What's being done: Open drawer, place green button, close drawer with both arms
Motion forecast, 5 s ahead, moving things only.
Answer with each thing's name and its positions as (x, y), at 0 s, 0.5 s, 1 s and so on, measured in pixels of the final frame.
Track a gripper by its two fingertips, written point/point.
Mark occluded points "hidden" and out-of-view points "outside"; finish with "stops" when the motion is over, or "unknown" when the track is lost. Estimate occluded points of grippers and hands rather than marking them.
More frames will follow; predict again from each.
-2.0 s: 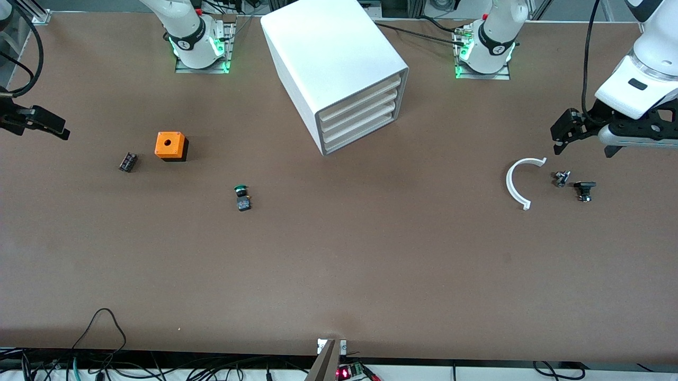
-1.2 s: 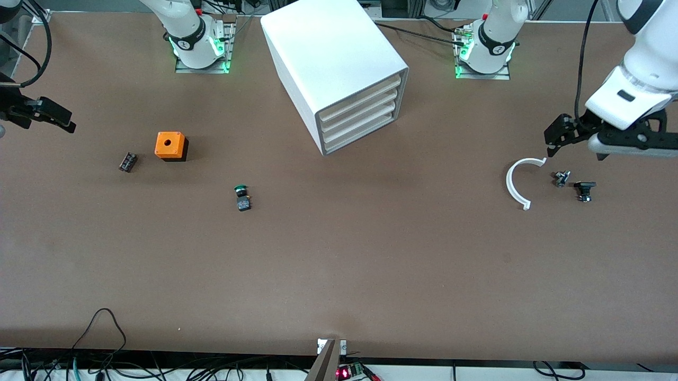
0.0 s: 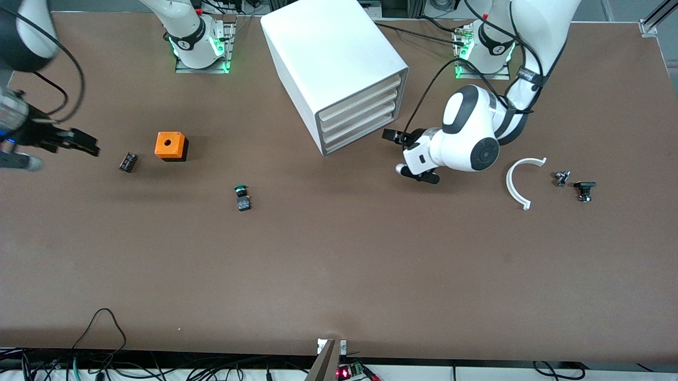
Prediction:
green push button: (243, 198) (243, 198) (243, 198) (243, 198) (243, 198) (243, 198) (243, 198) (245, 199) (270, 206) (308, 190) (351, 164)
white drawer: (341, 101) (341, 101) (341, 101) (346, 107) (364, 130) (373, 143) stops
robot's left gripper: (384, 135)/(408, 143) (369, 126)/(387, 135) (358, 117)/(374, 124) (360, 120)/(368, 124) (390, 164)/(396, 167) (395, 174)/(409, 181) (466, 188)/(492, 203) (544, 177)/(568, 187) (549, 176)/(572, 185) (549, 176)/(572, 185) (537, 174)/(564, 186)
robot's right gripper: (58, 150)/(96, 153) (160, 183)/(193, 181) (197, 190)/(227, 183) (221, 198)/(249, 189) (227, 200)/(253, 192) (227, 201)/(251, 194) (233, 201)/(246, 198) (230, 213)/(242, 209) (246, 218)/(260, 210) (313, 193)/(320, 180) (350, 171)/(350, 157)

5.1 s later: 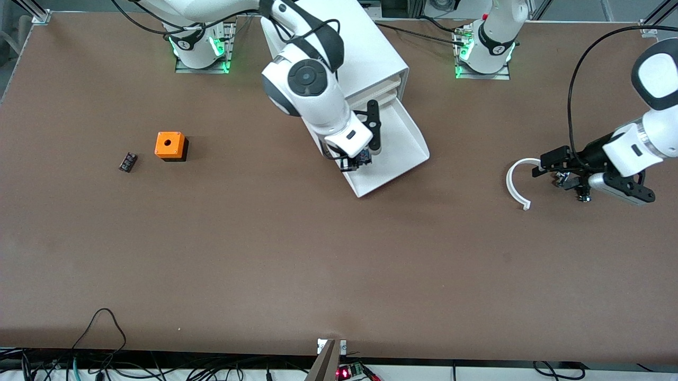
green push button: (360, 159) (364, 153) (369, 147) (370, 150) (370, 148) (370, 148) (370, 148) (353, 122) hidden hidden hidden
white drawer: (373, 143) (373, 143) (373, 143) (373, 143) (373, 143) (372, 142) (372, 142) (353, 113) (341, 101) stops
robot's left gripper: (534, 174)/(563, 186) (505, 177)/(539, 186) (482, 183)/(515, 187) (467, 192)/(498, 195) (444, 198)/(473, 199) (396, 190)/(423, 186) (386, 187)/(411, 179) (369, 158)/(395, 152) (356, 136)/(381, 133) (364, 145)/(391, 141) (449, 176)/(479, 171)
robot's right gripper: (355, 168)/(354, 154) (366, 157)/(364, 145) (370, 152)/(367, 141) (372, 155)/(368, 141) (369, 164)/(368, 137) (262, 209)/(290, 182) (165, 218)/(203, 221) (66, 194)/(102, 212) (18, 162)/(61, 174) (15, 151)/(58, 157) (28, 131)/(69, 137)

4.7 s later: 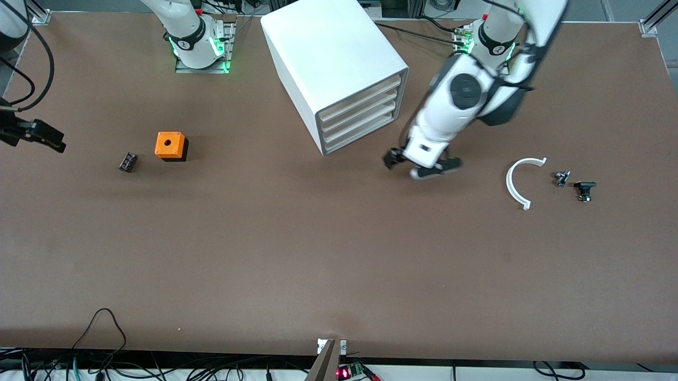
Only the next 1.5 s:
robot's left gripper: (389, 166)/(416, 159) (488, 163)/(523, 161) (559, 145)/(602, 146) (556, 144)/(599, 146)
robot's right gripper: (19, 143)/(62, 149) (29, 133)/(69, 139) stops

